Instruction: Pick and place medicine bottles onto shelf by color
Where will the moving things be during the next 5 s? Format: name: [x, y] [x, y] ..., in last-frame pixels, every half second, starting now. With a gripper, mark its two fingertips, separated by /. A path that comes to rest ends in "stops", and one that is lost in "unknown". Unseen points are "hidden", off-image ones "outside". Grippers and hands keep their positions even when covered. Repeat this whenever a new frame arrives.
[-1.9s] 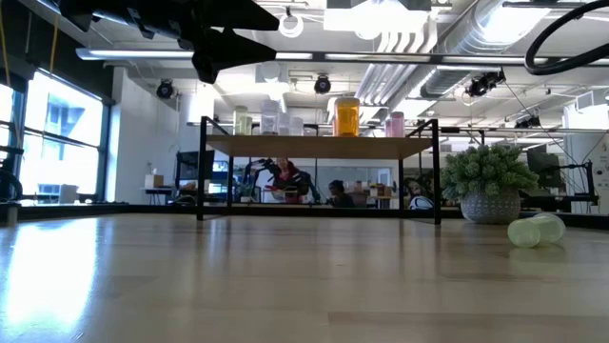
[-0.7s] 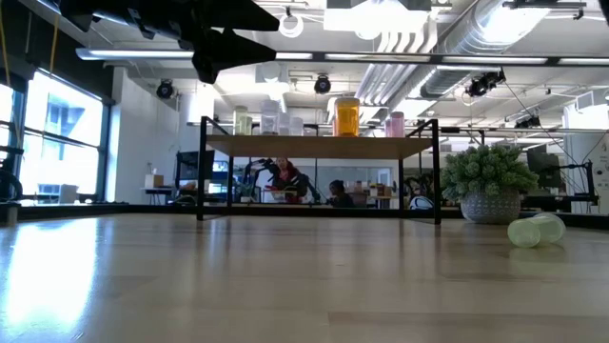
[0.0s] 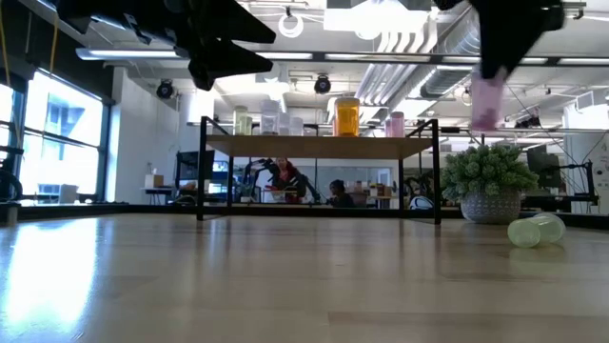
pink medicine bottle: [487, 98] [429, 87] [411, 81] [407, 93] [405, 109] [409, 98] [413, 97] [405, 108] [404, 117] stops
robot's left gripper: [273, 66]/[276, 41] [274, 65]/[276, 42] [282, 45]/[282, 27] [283, 72]/[290, 60] stops
robot's right gripper: [492, 83]/[499, 88] [428, 76]/[435, 77] [410, 75]/[417, 76] [403, 78]/[410, 80] [403, 102]/[409, 102] [408, 96]/[414, 97] [410, 84]/[416, 84] [403, 99]/[409, 100] [402, 110]/[409, 111] [406, 116]/[413, 116] [405, 118]/[415, 117]

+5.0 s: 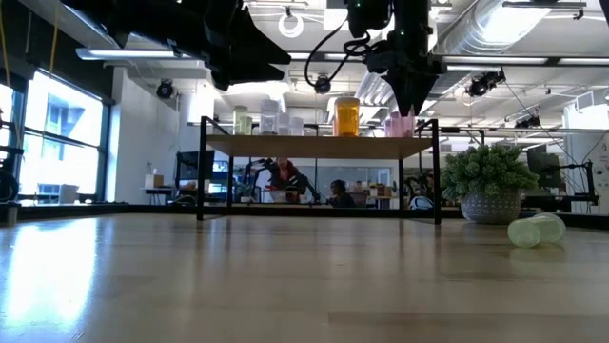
robot's left gripper: [285, 76]/[291, 63] [285, 76]/[291, 63] [284, 76]/[291, 63] [280, 63]/[286, 48] [251, 37]/[250, 17] [224, 36]/[225, 21] [220, 69]/[226, 62] [233, 101]/[241, 99] [227, 99]/[238, 99] [222, 107]/[233, 106] [220, 109]/[229, 113]
robot's right gripper: [405, 118]/[414, 117] [405, 111]/[415, 111] [410, 80]/[420, 83] [410, 46]/[415, 50] [397, 44]/[402, 54] outside/[351, 0] [337, 2]/[345, 14] [345, 13]/[354, 20] [346, 6]/[354, 12] [346, 11]/[354, 17] [347, 12]/[355, 18]

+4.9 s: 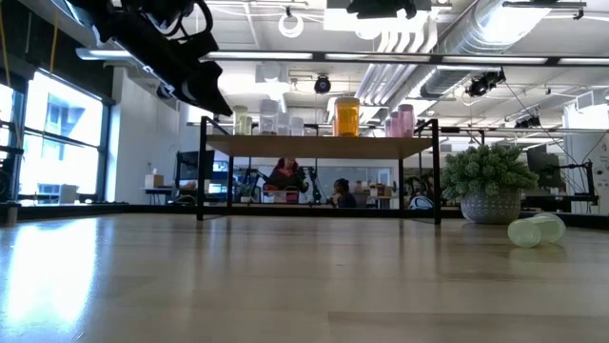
robot's left gripper: [221, 113]/[231, 115] [219, 104]/[228, 105] [227, 122]/[237, 124] [225, 119]/[237, 122] [226, 106]/[236, 106] [223, 98]/[231, 95] [228, 107]/[236, 101] stops
robot's right gripper: [347, 12]/[355, 18] [347, 12]/[355, 18] [347, 15]/[355, 21] [347, 17]/[356, 22] [342, 21]/[350, 28] [314, 46]/[322, 52] [308, 99]/[315, 101] [308, 124]/[314, 124] [304, 130]/[310, 130] [299, 137]/[305, 136] [293, 133]/[300, 133]

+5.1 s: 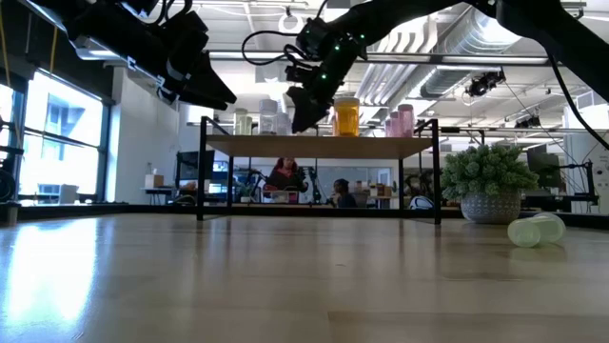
robot's left gripper: [227, 107]/[235, 102] [227, 107]/[235, 102] [229, 107]/[235, 102] [238, 94]/[242, 91] [252, 107]/[259, 106] [258, 121]/[266, 121] [261, 118]/[271, 117] [252, 112]/[261, 109] [231, 93]/[236, 89] [215, 94]/[221, 93] [215, 94]/[221, 93]
robot's right gripper: [292, 132]/[299, 132] [297, 113]/[304, 113] [268, 88]/[274, 89] [269, 56]/[276, 54] [296, 46]/[302, 46] [298, 49]/[304, 49] [298, 49]/[304, 49] [292, 45]/[299, 48] [280, 57]/[284, 65] [256, 99]/[261, 103] [253, 113]/[256, 114]

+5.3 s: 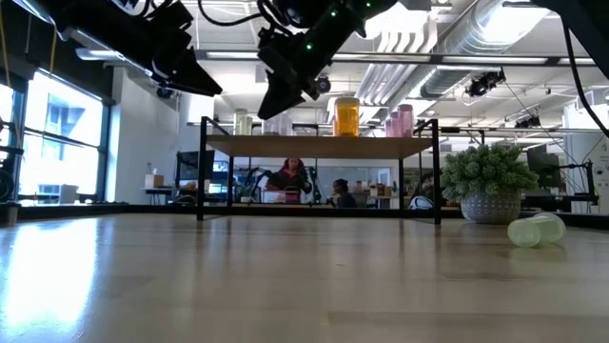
robot's left gripper: [215, 94]/[221, 93] [215, 94]/[221, 93] [216, 95]/[221, 93] [216, 96]/[221, 92] [217, 94]/[222, 90] [218, 92]/[224, 85] [221, 91]/[225, 80] stops
robot's right gripper: [260, 117]/[262, 118] [268, 121]/[271, 122] [287, 86]/[289, 88] [327, 75]/[327, 77] [377, 97]/[377, 98] [440, 96]/[439, 100] [485, 112]/[468, 123] [527, 176]/[493, 178] [560, 229]/[515, 224] [564, 252]/[522, 245] [556, 251]/[526, 246]

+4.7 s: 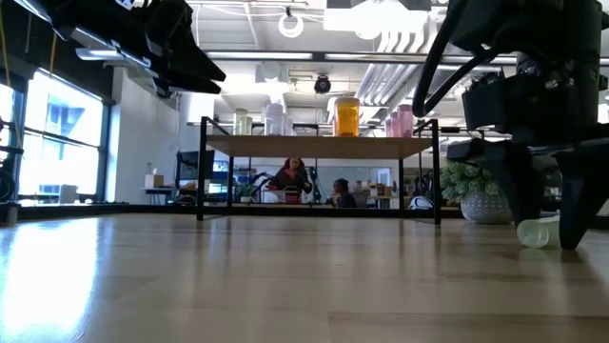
light green medicine bottle: [549, 232] [518, 229] [437, 193] [323, 108] [336, 81] [337, 81] [337, 81] [337, 82] [336, 84] [336, 87] [334, 95]
robot's left gripper: [221, 91]/[225, 80] [221, 91]/[225, 80] [221, 91]/[225, 80] [236, 102]/[237, 87] [272, 95]/[272, 78] [312, 82]/[315, 61] [320, 88]/[325, 69] [322, 82]/[324, 72] [322, 80]/[324, 73] [322, 83]/[323, 76] [320, 87]/[321, 85]
robot's right gripper: [560, 252]/[526, 246] [523, 246]/[502, 242] [425, 208]/[415, 208] [308, 109]/[309, 115] [324, 84]/[323, 89] [326, 84]/[325, 90] [327, 85]/[326, 91] [326, 85]/[325, 90] [327, 84]/[326, 90] [328, 70]/[326, 83] [331, 19]/[330, 37]

